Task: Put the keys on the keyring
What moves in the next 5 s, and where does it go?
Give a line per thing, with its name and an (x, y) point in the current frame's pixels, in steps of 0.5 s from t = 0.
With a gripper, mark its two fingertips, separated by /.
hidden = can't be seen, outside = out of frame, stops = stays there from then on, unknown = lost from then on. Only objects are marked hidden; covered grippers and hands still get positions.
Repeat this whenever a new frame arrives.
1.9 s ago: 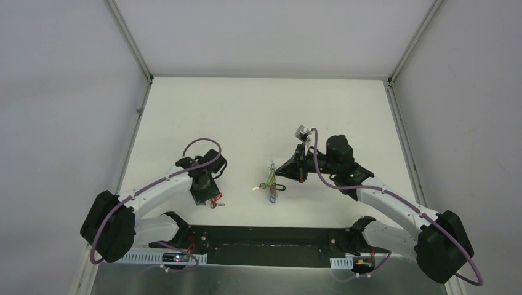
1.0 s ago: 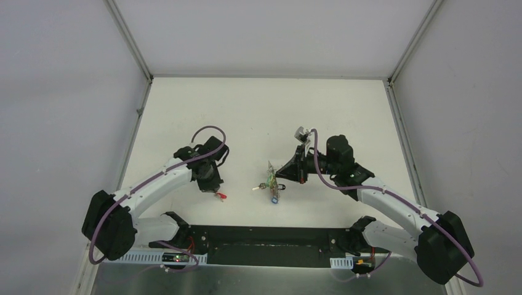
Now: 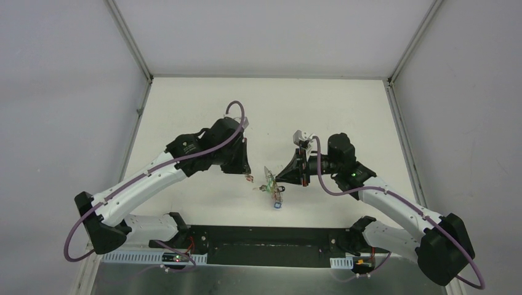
key with red tag: (249, 177) (264, 181) (271, 182) (272, 183) (272, 184) (272, 184) (271, 184) (265, 184) (250, 186) (249, 194) (251, 193)
keyring with tagged keys: (272, 187) (273, 189) (276, 193) (276, 193) (276, 194) (277, 194) (277, 194) (277, 194) stops
robot's left gripper: (252, 170)/(252, 170) (272, 174)/(272, 174) (276, 174)/(276, 174) (276, 173)/(276, 173) (277, 177)/(277, 177) (276, 177)/(276, 177) (277, 177)/(277, 177) (266, 176)/(266, 176) (253, 178)/(253, 178) (251, 188)/(251, 188) (251, 180)/(263, 183)
robot's right gripper: (275, 178)/(275, 178) (276, 179)/(276, 179) (277, 181)/(277, 181) (277, 181)/(277, 181) (277, 182)/(277, 181) (277, 182)/(277, 182) (277, 182)/(277, 182) (277, 182)/(277, 182) (278, 183)/(278, 183) (280, 185)/(280, 185) (282, 187)/(282, 187)

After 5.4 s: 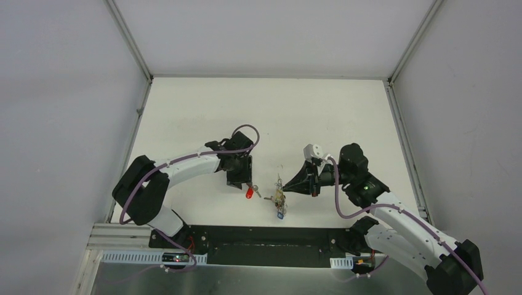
key with red tag: (253, 192) (253, 192) (253, 192) (253, 192) (253, 192) (253, 191) (252, 189) (250, 179) (254, 170) (267, 185) (271, 189)
robot's left gripper: (245, 186)/(253, 186) (247, 188)/(252, 184) (247, 186)/(250, 183) (248, 187)/(250, 185) (249, 186)/(252, 183) (252, 184)/(254, 182) (253, 183)/(253, 183) (252, 171)/(252, 171) (253, 162)/(253, 162) (270, 182)/(270, 182) (275, 183)/(275, 183)

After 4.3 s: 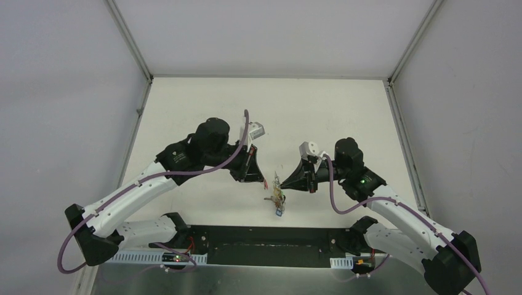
key with red tag: (265, 183) (270, 187) (275, 190) (277, 193) (277, 194) (277, 195) stops
robot's left gripper: (266, 178)/(266, 178) (275, 183)/(275, 183) (276, 183)/(276, 183) (279, 186)/(279, 186) (281, 187)/(281, 187) (280, 186)/(280, 186) (279, 188)/(279, 188) (282, 188)/(282, 188) (281, 188)/(281, 188) stops

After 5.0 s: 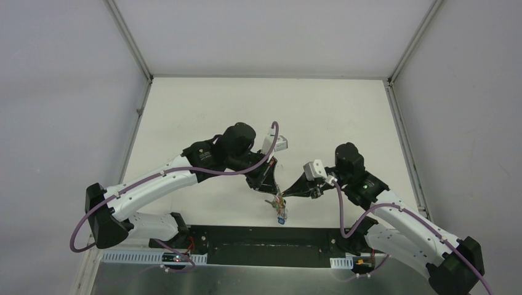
key with red tag: (278, 198) (277, 198) (277, 199) (277, 200) (277, 202) (276, 202) (277, 200) (278, 193) (279, 180) (280, 166) (280, 163)
keyring with tagged keys: (280, 205) (280, 205) (280, 206) (280, 208) (281, 209) (280, 209) (280, 207) (279, 203) (279, 192) (278, 180) (278, 176)
robot's left gripper: (280, 192)/(280, 192) (281, 192)/(281, 192) (281, 192)/(281, 192) (282, 194)/(282, 194) (280, 196)/(280, 196) (281, 195)/(281, 195) (283, 194)/(283, 194) (289, 189)/(289, 189) (291, 176)/(291, 176) (295, 157)/(298, 158) (287, 147)/(293, 149)
robot's right gripper: (281, 195)/(281, 194) (281, 195)/(281, 195) (281, 196)/(281, 195) (282, 198)/(282, 197) (281, 198)/(281, 198) (281, 198)/(281, 197) (281, 195)/(281, 195) (281, 187)/(281, 187) (281, 173)/(281, 173) (283, 160)/(283, 160) (283, 156)/(283, 156)

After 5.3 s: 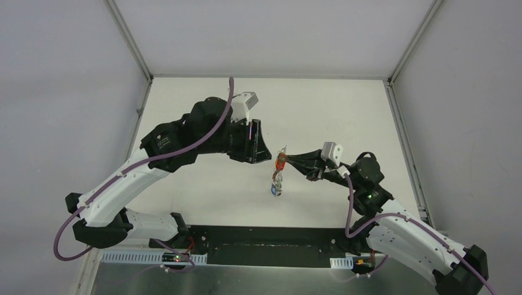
key with red tag: (281, 162) (283, 164) (286, 166) (286, 168) (284, 171) (285, 183) (286, 185) (287, 184) (288, 184) (289, 185) (285, 180)
keyring with tagged keys: (278, 174) (278, 175) (278, 176) (279, 177) (280, 180) (280, 190) (280, 191) (280, 189) (280, 190) stops
robot's left gripper: (264, 152)/(273, 155) (278, 156)/(285, 158) (288, 158)/(291, 159) (289, 155)/(297, 159) (274, 131)/(287, 142) (268, 155)/(273, 168) (281, 174)/(281, 184) (286, 170)/(286, 180) (283, 173)/(283, 179) (286, 175)/(286, 178) (283, 173)/(283, 173)
robot's right gripper: (283, 156)/(283, 156) (282, 159)/(282, 159) (282, 160)/(282, 160) (281, 161)/(282, 161) (283, 164)/(283, 164) (283, 177)/(283, 177) (283, 176)/(283, 176) (283, 176)/(283, 176) (283, 176)/(283, 176) (282, 177)/(282, 176) (282, 182)/(282, 170)

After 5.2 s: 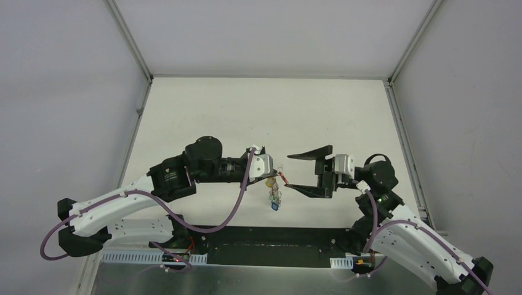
robot's right gripper: (285, 183)/(287, 157) (285, 183)/(290, 149) (278, 175)/(281, 154) (273, 180)/(274, 165) (272, 178)/(272, 175) (275, 177)/(275, 175) (277, 187)/(280, 170) (280, 179)/(280, 170) (278, 178)/(278, 174) stops

